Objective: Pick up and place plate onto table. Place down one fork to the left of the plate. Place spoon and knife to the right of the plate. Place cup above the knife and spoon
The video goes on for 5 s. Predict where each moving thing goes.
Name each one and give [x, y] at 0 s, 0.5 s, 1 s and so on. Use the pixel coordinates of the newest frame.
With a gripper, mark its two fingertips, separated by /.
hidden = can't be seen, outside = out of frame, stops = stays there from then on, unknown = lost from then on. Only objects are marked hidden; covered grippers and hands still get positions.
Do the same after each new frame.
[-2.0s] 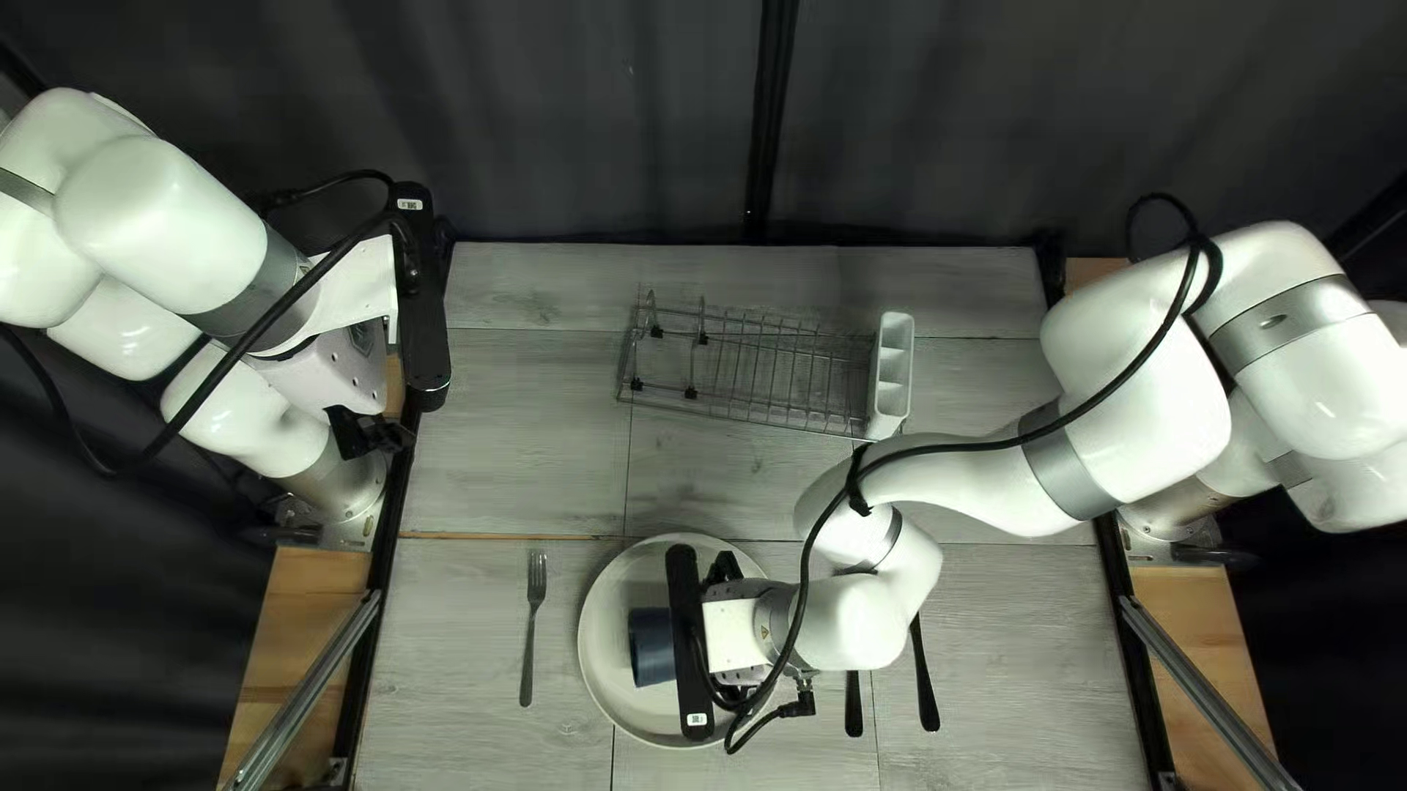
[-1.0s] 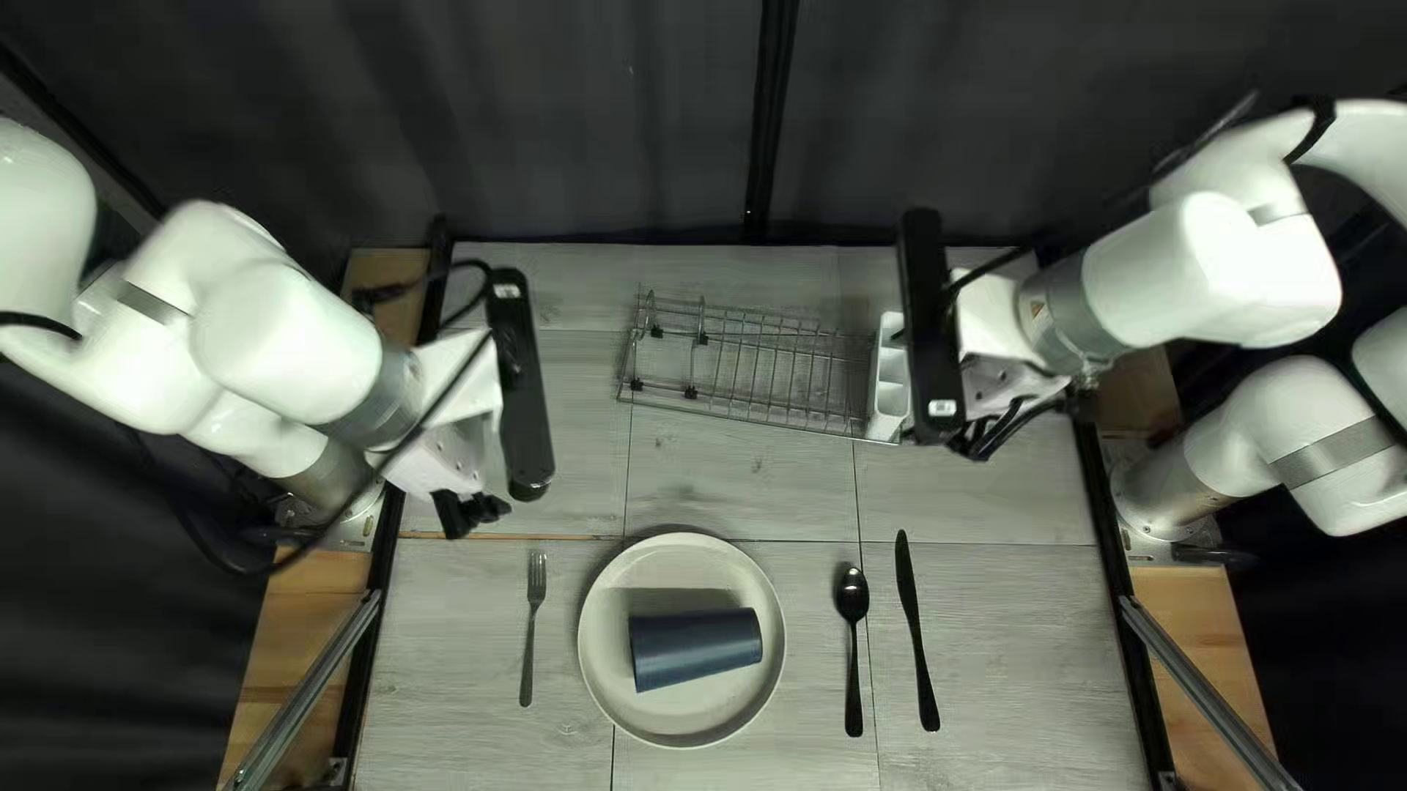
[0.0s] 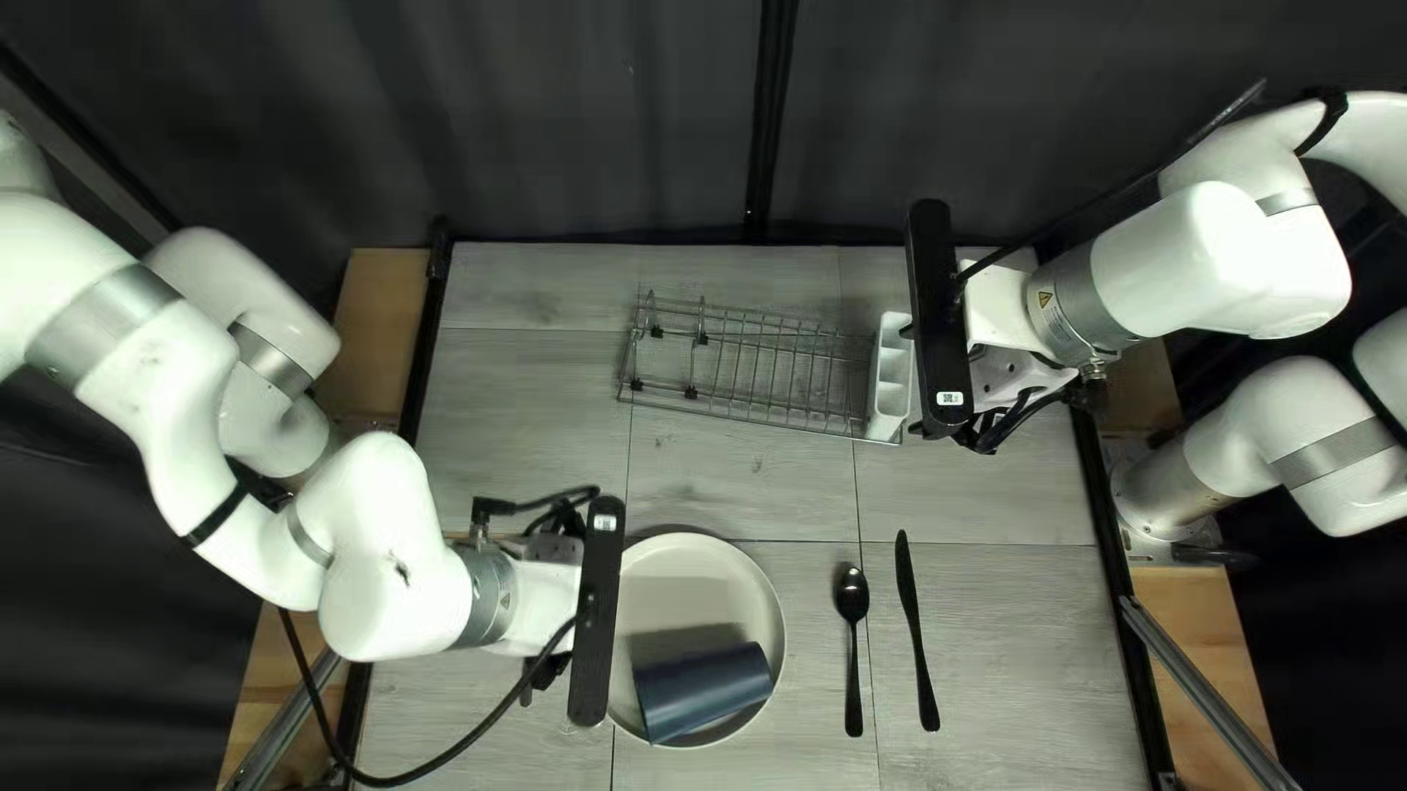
dark blue cup: [701, 690] [701, 690] [701, 690] [702, 690] [704, 692] [680, 663] [609, 519] [583, 479] [572, 449] [586, 456] [593, 468]
robot's left gripper: [593, 547]/[583, 636] [615, 592]/[598, 679] [637, 629]/[611, 707] [660, 644]/[631, 715] [665, 678]/[665, 678] [659, 633]/[659, 633] [589, 473]/[589, 473] [580, 426]/[580, 426] [580, 400]/[580, 400] [604, 417]/[604, 417] [613, 433]/[613, 433]

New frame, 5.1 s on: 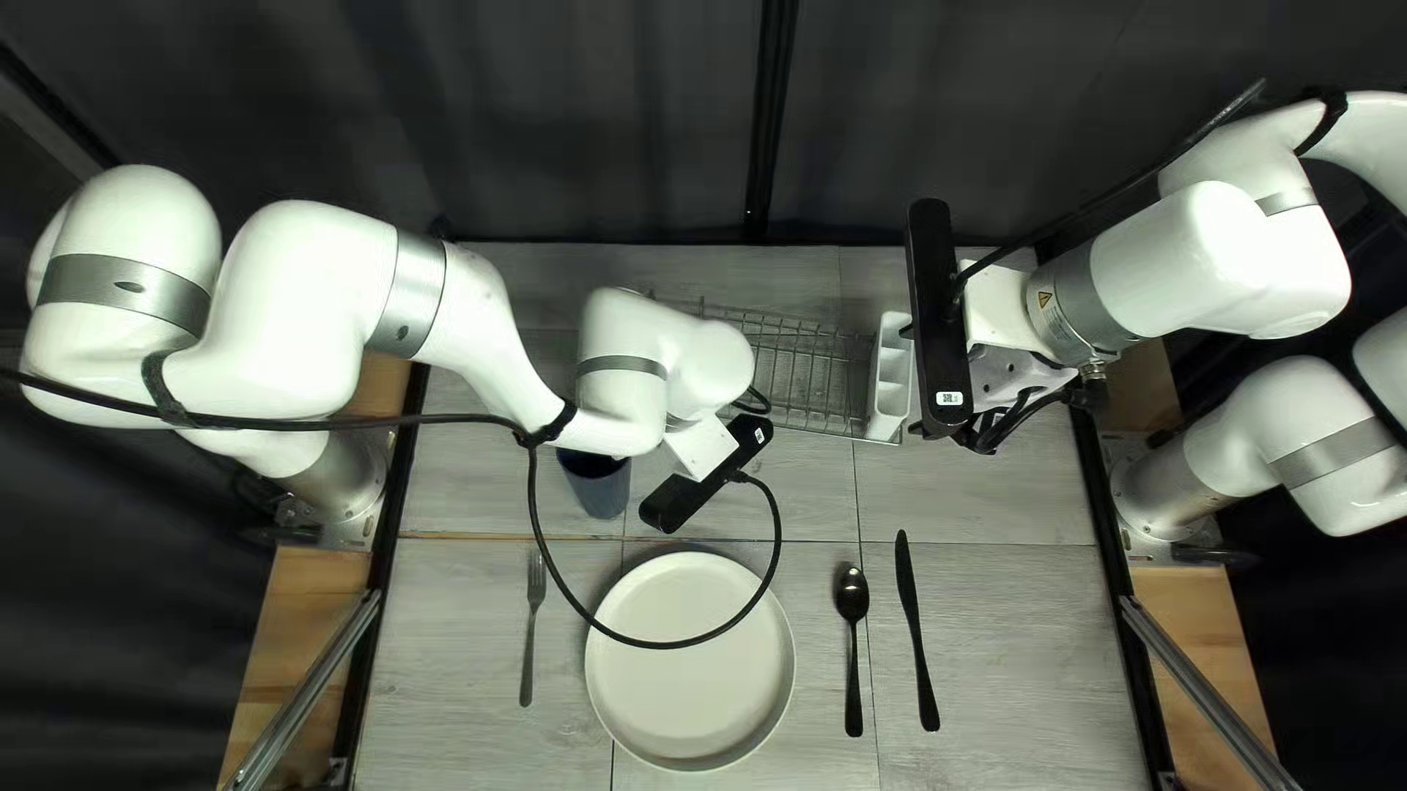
dark blue cup: [594, 470] [594, 470] [594, 470] [594, 470] [594, 470] [594, 470] [594, 470] [598, 469] [672, 467] [798, 465] [854, 473]
robot's left gripper: [613, 436]/[613, 436] [641, 413]/[589, 457] [553, 322]/[507, 388] [463, 278]/[430, 355] stops
robot's right gripper: [924, 425]/[914, 334] [924, 425]/[914, 334] [924, 425]/[914, 334] [924, 425]/[914, 334] [828, 470]/[804, 385] [716, 499]/[681, 425] [646, 524]/[602, 458] [623, 498]/[623, 498] [644, 484]/[644, 484] [824, 480]/[824, 480] [861, 501]/[861, 501]

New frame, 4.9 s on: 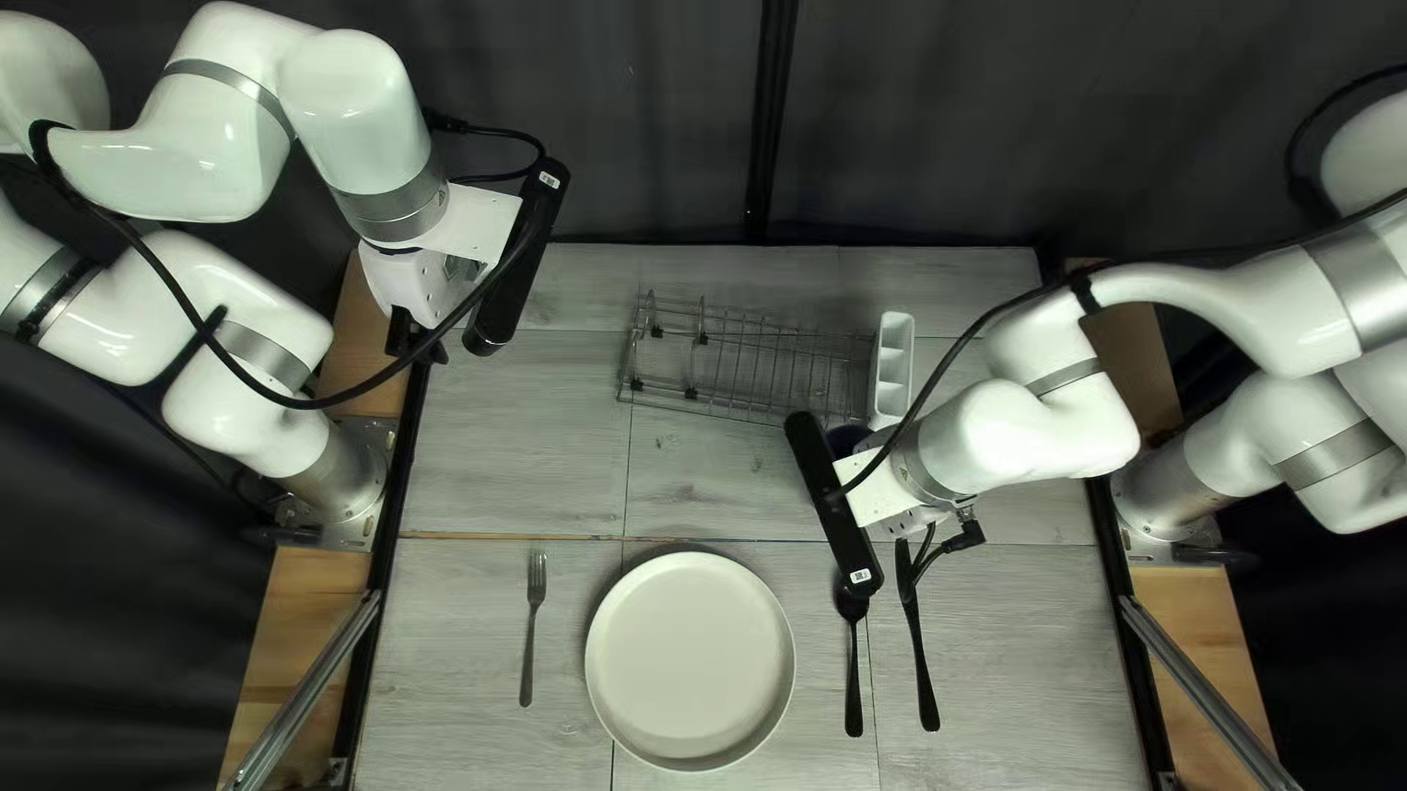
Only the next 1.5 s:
robot's right gripper: [861, 500]/[861, 500] [868, 525]/[848, 479] [913, 513]/[883, 434] unknown

